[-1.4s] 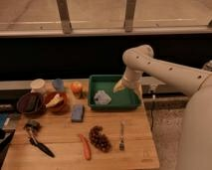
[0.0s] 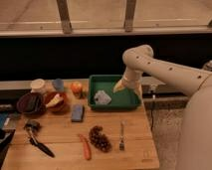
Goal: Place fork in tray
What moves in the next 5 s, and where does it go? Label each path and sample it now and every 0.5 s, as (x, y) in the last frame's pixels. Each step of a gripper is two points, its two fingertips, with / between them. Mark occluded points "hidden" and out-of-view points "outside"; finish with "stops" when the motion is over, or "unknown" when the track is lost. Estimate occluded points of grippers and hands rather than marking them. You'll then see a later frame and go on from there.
robot's right gripper: (116, 93)/(138, 98) (116, 93)/(138, 98) (114, 100)/(137, 103) (111, 115)/(134, 115) (109, 121)/(132, 121) (110, 124)/(133, 125) (114, 130)/(136, 133) (112, 135)/(134, 138) (113, 138)/(130, 139) (119, 138)/(123, 139) (121, 137)/(122, 137)

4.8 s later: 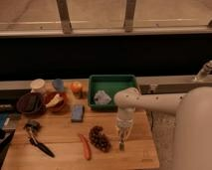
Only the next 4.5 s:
metal fork: (122, 136) (123, 131) (128, 118) (133, 101) (136, 89) (132, 88) (124, 85) (122, 83) stops
robot's right gripper: (121, 138)/(122, 138) (122, 135)/(123, 135) (127, 123)/(128, 123) (131, 103)/(133, 103) (134, 92)/(135, 92) (134, 91)/(135, 92) (123, 89)/(124, 90) (121, 87)/(122, 88) (118, 86)/(122, 88) (112, 84)/(128, 90)

